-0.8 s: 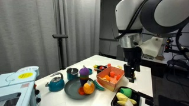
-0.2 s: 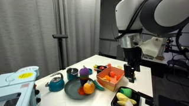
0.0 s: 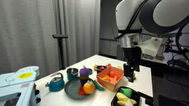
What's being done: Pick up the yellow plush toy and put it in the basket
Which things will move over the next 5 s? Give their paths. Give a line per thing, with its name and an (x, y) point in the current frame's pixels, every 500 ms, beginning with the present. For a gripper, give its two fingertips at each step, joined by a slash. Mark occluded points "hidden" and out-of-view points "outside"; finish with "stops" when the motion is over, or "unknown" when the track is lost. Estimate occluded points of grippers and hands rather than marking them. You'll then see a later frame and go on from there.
yellow plush banana: (126, 100) (126, 100) (126, 100) (126, 100) (126, 100) (126, 100) (126, 101) (125, 101) (122, 96) (114, 79) (110, 68)
gripper: (137, 71)/(131, 81) (134, 73)/(129, 82) (134, 78)/(128, 87) (133, 78)/(126, 87) (125, 84)/(117, 91) (127, 88)/(119, 96) (128, 93)/(119, 101) (127, 99)/(122, 104) (121, 95)/(120, 96) (113, 79)/(112, 80) (108, 65)/(107, 65)

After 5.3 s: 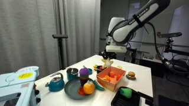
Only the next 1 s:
yellow plush banana: (107, 62) (108, 66) (109, 68)
gripper: (107, 63)/(106, 63) (109, 66)/(108, 66) (110, 67)/(108, 67)

